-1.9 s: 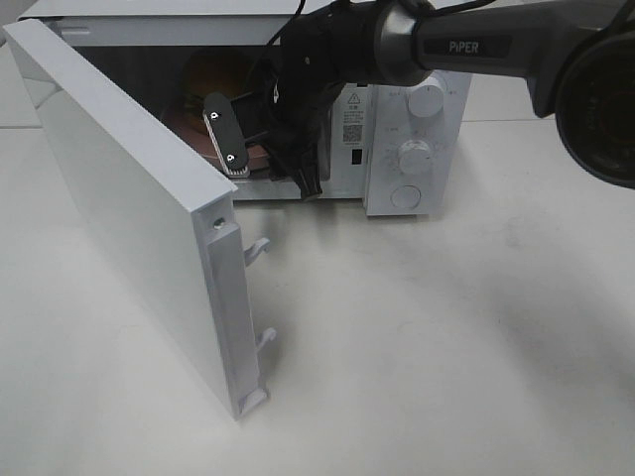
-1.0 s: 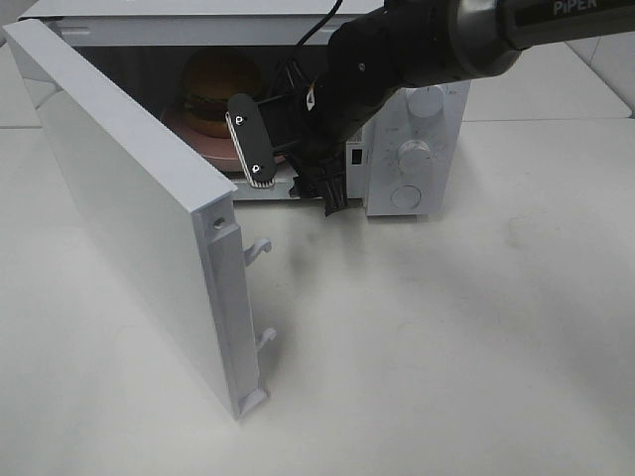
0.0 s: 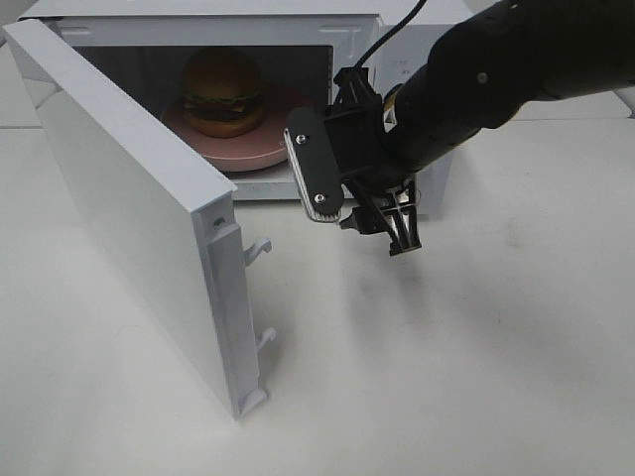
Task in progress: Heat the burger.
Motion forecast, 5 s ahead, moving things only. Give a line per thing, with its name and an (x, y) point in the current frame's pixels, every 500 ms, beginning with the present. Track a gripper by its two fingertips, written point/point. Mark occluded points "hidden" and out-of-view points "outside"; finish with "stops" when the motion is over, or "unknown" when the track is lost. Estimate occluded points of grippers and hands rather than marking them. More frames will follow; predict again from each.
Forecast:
right gripper: (341, 224)/(341, 160) (368, 236)/(370, 169) (403, 251)/(425, 177) (462, 259)/(486, 213) (551, 291)/(584, 250) (614, 302)/(633, 273) outside outside outside outside outside

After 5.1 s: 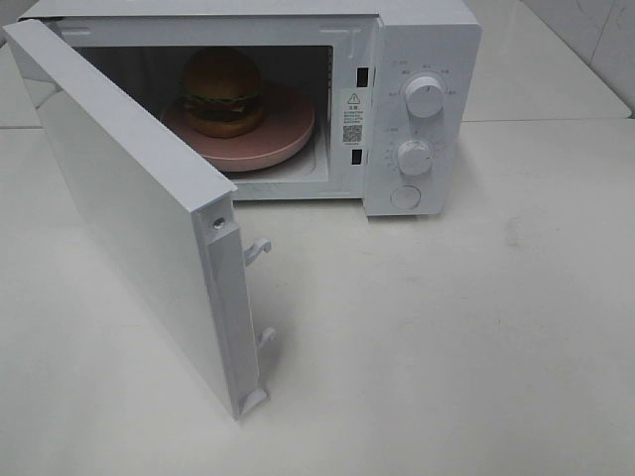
white microwave door: (137, 203) (137, 203) (137, 203) (137, 203) (137, 203) (137, 203) (137, 203) (137, 203) (190, 173) (206, 127) (205, 129)
left gripper: outside outside outside outside outside outside outside (48, 129)/(54, 135) (124, 137)/(131, 142) (190, 129)/(197, 133) (239, 108)/(248, 111)

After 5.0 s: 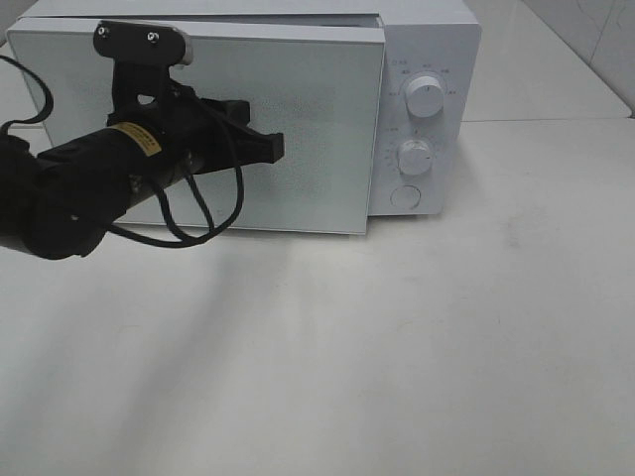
left gripper: (239, 108)/(248, 111) (284, 108)/(294, 110) (316, 107)/(326, 110) (310, 147)/(320, 151) (289, 188)/(305, 197) (144, 157)/(162, 163) outside outside outside outside outside

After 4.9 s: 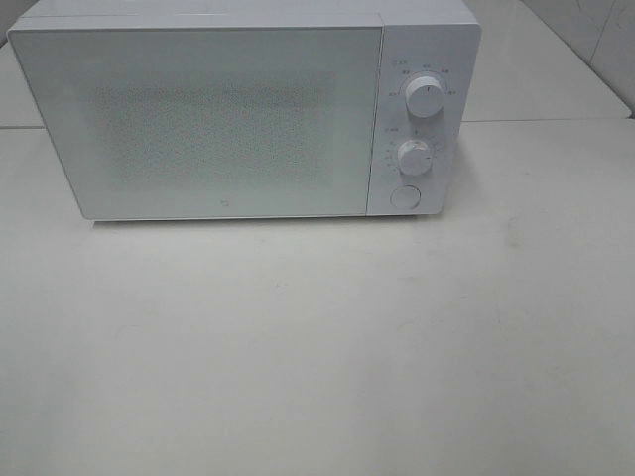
right gripper: outside outside outside outside outside outside outside outside (590, 84)/(620, 87) (500, 128)/(532, 133) (427, 148)/(451, 152)

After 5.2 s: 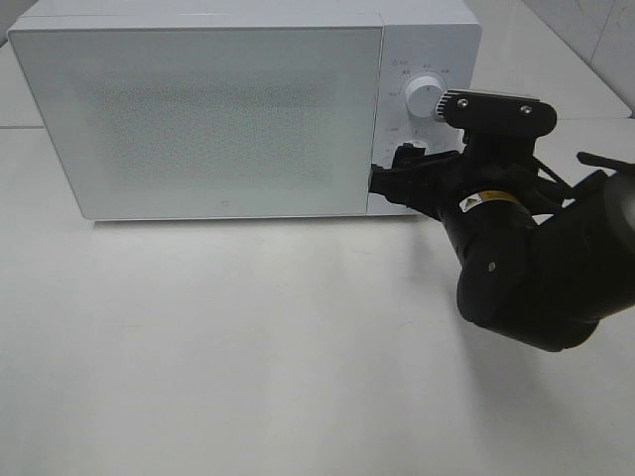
right gripper: (401, 149)/(423, 153) (388, 142)/(433, 148) (379, 145)/(436, 151) (376, 149)/(434, 154) (381, 143)/(435, 149) (384, 146)/(435, 151) (390, 145)/(433, 153) (396, 144)/(430, 155) (402, 142)/(428, 157) (407, 141)/(424, 164) (411, 142)/(419, 169)

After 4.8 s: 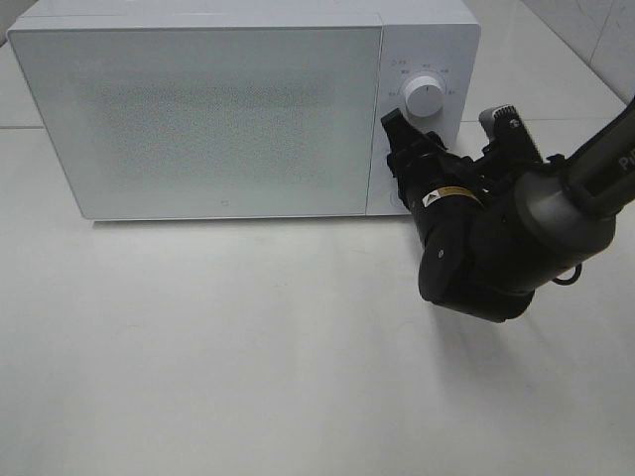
right gripper: (410, 142)/(421, 169) (412, 142)/(418, 170) (416, 142)/(413, 171) (419, 141)/(408, 173) (421, 141)/(407, 172) (422, 141)/(406, 172) (423, 141)/(405, 172) (422, 137)/(406, 177) (429, 121)/(418, 188) (434, 120)/(440, 186) (438, 162)/(452, 194)

